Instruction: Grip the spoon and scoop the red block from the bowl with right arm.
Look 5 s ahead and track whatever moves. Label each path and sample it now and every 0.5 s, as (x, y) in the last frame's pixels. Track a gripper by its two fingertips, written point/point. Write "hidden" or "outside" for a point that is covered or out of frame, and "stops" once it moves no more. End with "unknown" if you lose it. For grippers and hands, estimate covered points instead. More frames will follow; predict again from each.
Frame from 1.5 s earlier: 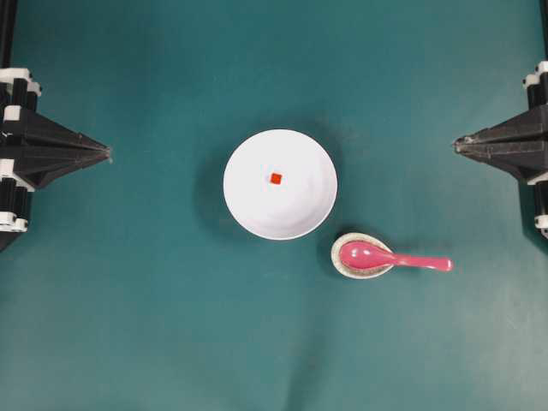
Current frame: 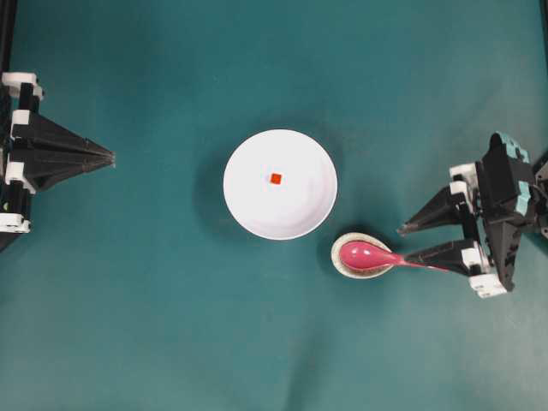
pink spoon: (391, 258) (391, 258) (391, 258) (391, 257) (390, 256) (389, 255) (386, 248) (371, 243) (353, 236) (346, 224) (336, 208)
robot's right gripper: (412, 272)/(404, 222) (426, 288)/(420, 242) (432, 287)/(428, 242) (430, 292)/(427, 248) (423, 276)/(423, 232) (422, 269)/(422, 231) (423, 265)/(421, 237) (411, 272)/(409, 242) (383, 249)/(386, 221) (388, 245)/(388, 215) (379, 223)/(380, 192)

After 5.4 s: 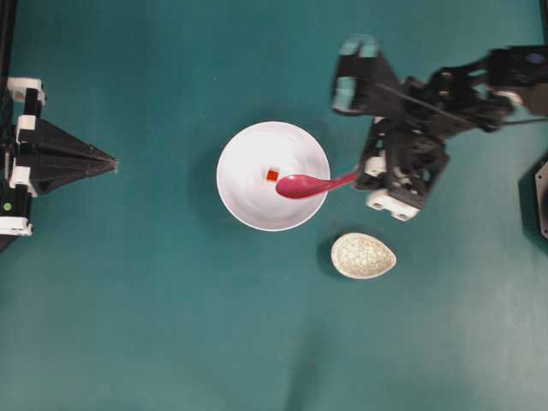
pink spoon: (319, 183) (315, 174) (309, 170) (302, 173) (294, 177) (283, 177) (274, 175) (282, 177) (299, 178) (306, 177) (300, 173)
small red block: (272, 176) (272, 176) (270, 176) (263, 178) (252, 180) (241, 175) (235, 169) (249, 165) (262, 167) (264, 168) (257, 164)
robot's right gripper: (354, 196)/(359, 167) (335, 184)/(340, 154) (332, 181)/(336, 151) (322, 183)/(327, 154) (312, 187)/(316, 158) (303, 190)/(307, 160) (294, 189)/(298, 159) (301, 190)/(304, 161) (327, 195)/(333, 166) (329, 193)/(335, 165) (323, 187)/(330, 158)

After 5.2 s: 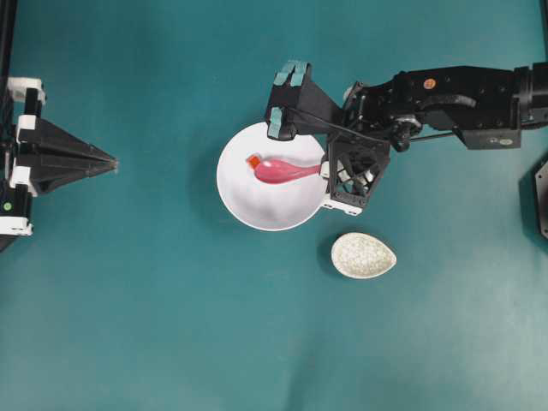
pink spoon: (297, 170) (303, 176) (304, 178) (297, 176) (293, 175) (305, 178) (308, 179) (309, 180) (309, 181) (308, 186) (306, 185)
small red block: (253, 161) (259, 167) (260, 169) (258, 165) (260, 159) (269, 164) (268, 168) hidden hidden hidden (280, 186)
robot's right gripper: (323, 188)/(329, 160) (325, 189)/(331, 161) (326, 194)/(332, 166) (320, 194)/(326, 166) (310, 191)/(317, 163) (330, 196)/(337, 169) (331, 195)/(338, 168) (314, 189)/(322, 161) (329, 191)/(336, 162) (333, 201)/(341, 172) (335, 193)/(343, 164)

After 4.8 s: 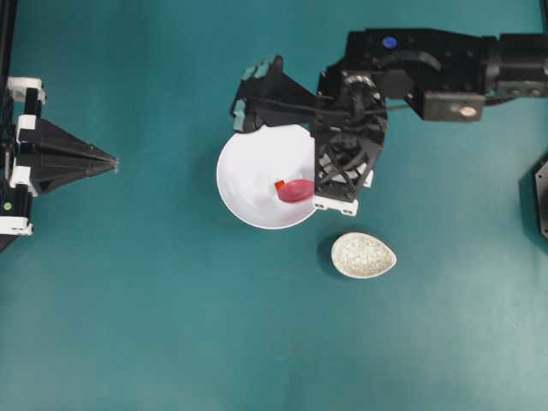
pink spoon: (308, 187) (302, 182) (303, 183) (305, 184) (306, 186) (305, 186) (294, 183) (283, 181) (275, 176) (288, 182) (299, 182)
small red block: (280, 186) (280, 186) (278, 185) (277, 185) (275, 184) (274, 183) (268, 177) (269, 171) (274, 169) stops
robot's right gripper: (337, 200)/(345, 171) (338, 191)/(345, 162) (338, 192)/(345, 163) (341, 196)/(348, 168) (333, 196)/(341, 169) (334, 197)/(341, 169) (325, 197)/(333, 169) (313, 194)/(321, 167) (306, 192)/(314, 165) (315, 197)/(323, 170) (327, 198)/(335, 171)

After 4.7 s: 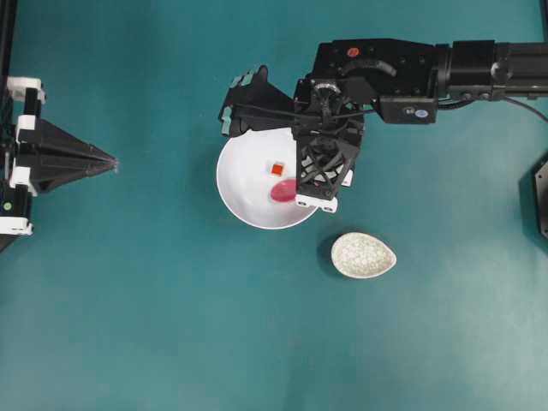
pink spoon: (299, 187) (298, 178) (290, 171) (279, 167) (277, 164) (273, 160) (267, 156) (264, 154) (269, 157) (274, 160) (282, 157)
small red block: (277, 170) (272, 167) (261, 163) (251, 157) (248, 153) (244, 149) (237, 144) (231, 140) hidden hidden hidden
white bowl: (272, 175) (272, 175) (272, 175) (272, 175) (271, 173) (267, 170) (263, 166) (261, 164) (266, 166) (271, 168) (273, 169)
robot's right gripper: (323, 200)/(331, 172) (328, 191)/(337, 164) (316, 184)/(325, 157) (303, 177)/(312, 150) (312, 175)/(321, 148) (304, 171)/(313, 144) (299, 164)/(307, 136) (294, 168)/(301, 140) (306, 172)/(312, 144) (306, 173)/(311, 143) (309, 174)/(315, 144)

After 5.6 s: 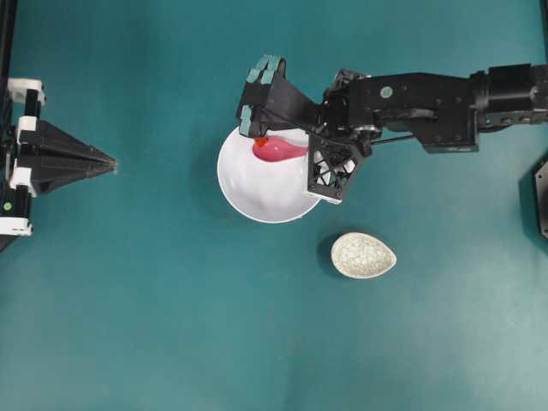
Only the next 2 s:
pink spoon: (295, 151) (282, 146) (292, 133) (298, 125) (300, 126)
small red block: (261, 140) (250, 140) (257, 128) (262, 118) (264, 117)
robot's right gripper: (319, 169)/(327, 140) (308, 164)/(316, 135) (317, 156)/(326, 125) (331, 150)/(341, 117) (334, 152)/(345, 118)

